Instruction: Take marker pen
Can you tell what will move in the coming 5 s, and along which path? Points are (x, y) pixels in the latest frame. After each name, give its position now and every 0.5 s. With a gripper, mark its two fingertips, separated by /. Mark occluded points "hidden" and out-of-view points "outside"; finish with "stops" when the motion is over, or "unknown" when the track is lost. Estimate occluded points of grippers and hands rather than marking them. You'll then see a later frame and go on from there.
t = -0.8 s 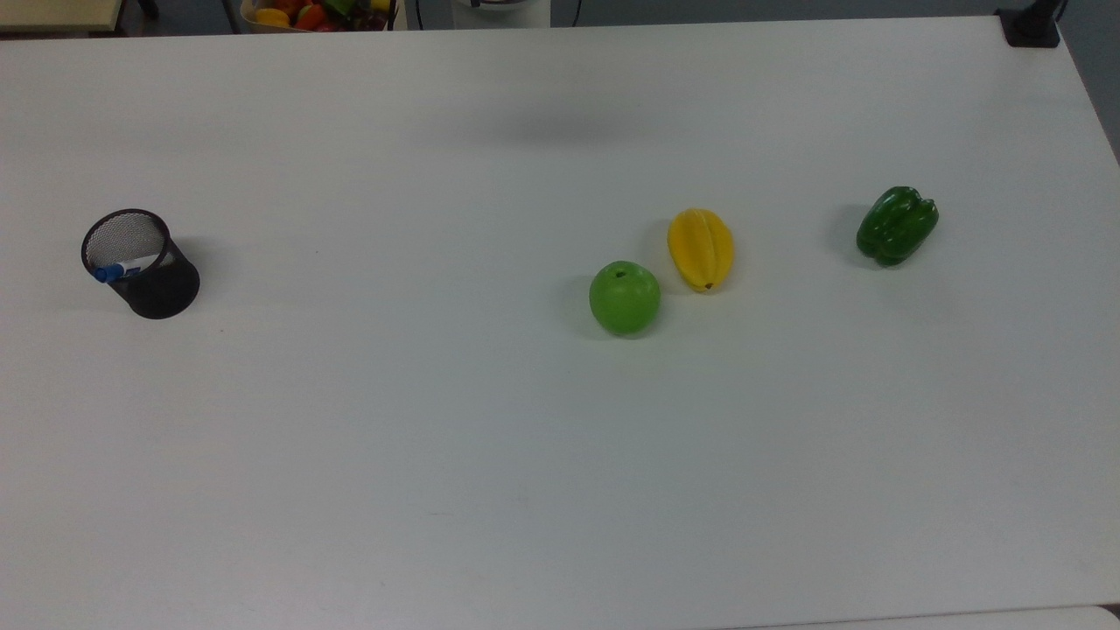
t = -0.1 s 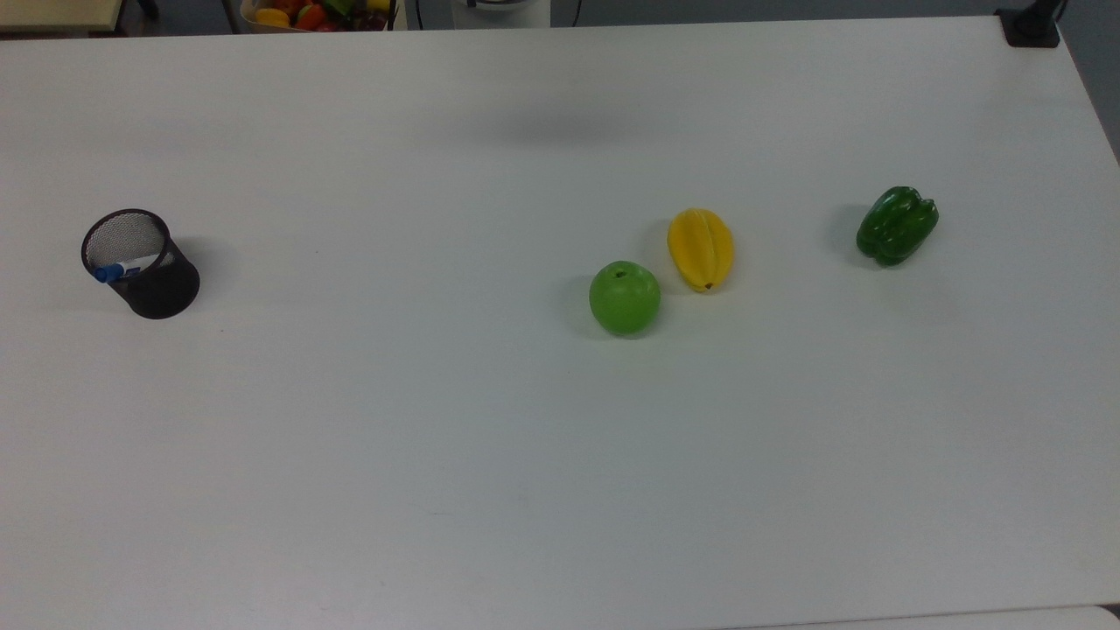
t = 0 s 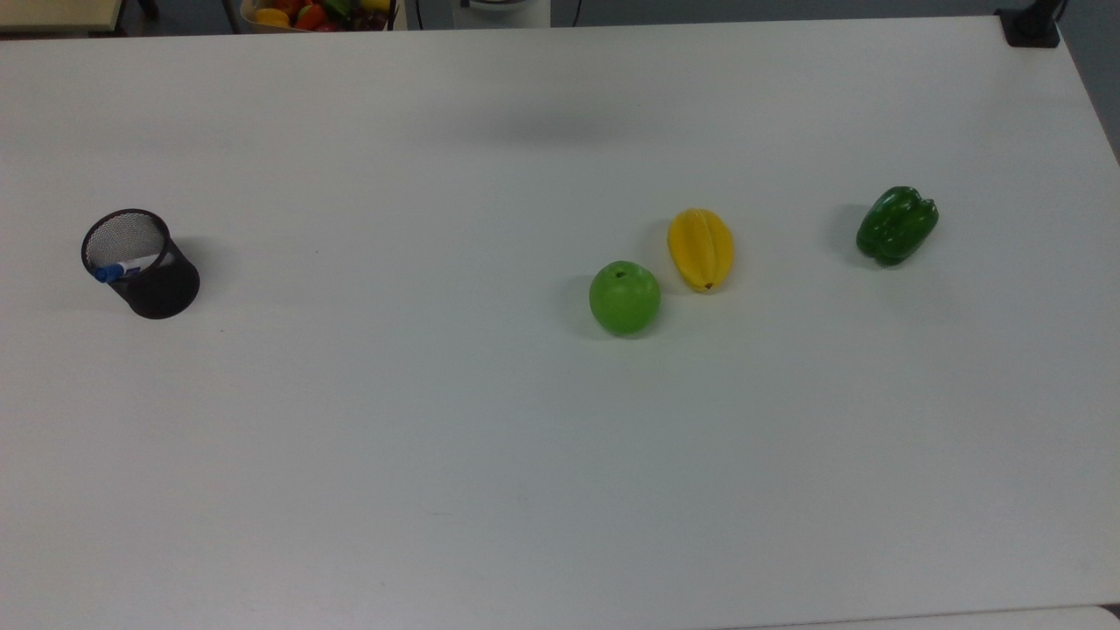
blue and white marker pen: (137, 266) (137, 266) (137, 266) (137, 266) (137, 266) (137, 266) (137, 266) (135, 267) (115, 258) (70, 211) (90, 138)
gripper: (360, 5)/(459, 4) (250, 11)/(351, 15) (94, 89)/(194, 111) (36, 163)/(126, 195) (57, 238)/(119, 262) (76, 267)/(122, 285) (83, 281)/(126, 297) (97, 289)/(113, 295) (87, 285)/(102, 290) (22, 228)/(39, 234) (29, 126)/(48, 132)

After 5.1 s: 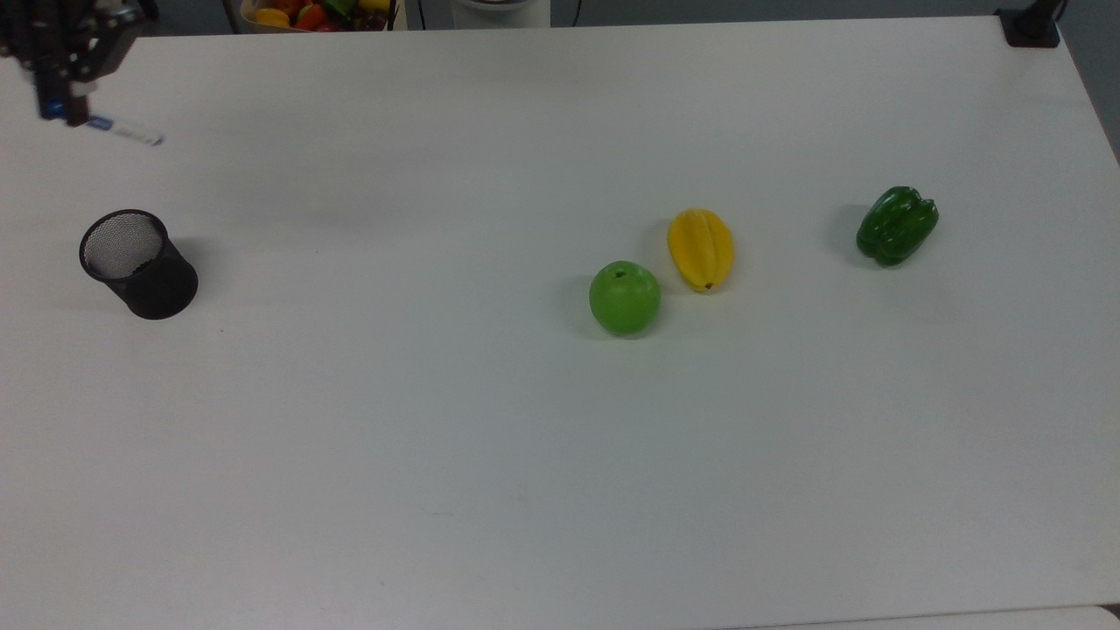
blue and white marker pen: (103, 124) (304, 64) (452, 80) (484, 119) (485, 165) (486, 202) (488, 215) (457, 227) (423, 229) (442, 228) (427, 229)
gripper: (57, 114)/(75, 119) (279, 51)/(296, 52) (424, 98)/(440, 100) (476, 167)/(490, 169) (479, 218)/(493, 219) (480, 260)/(493, 261) (482, 273)/(495, 273) (456, 275)/(516, 275) (429, 210)/(512, 217) (422, 16)/(516, 23) outside

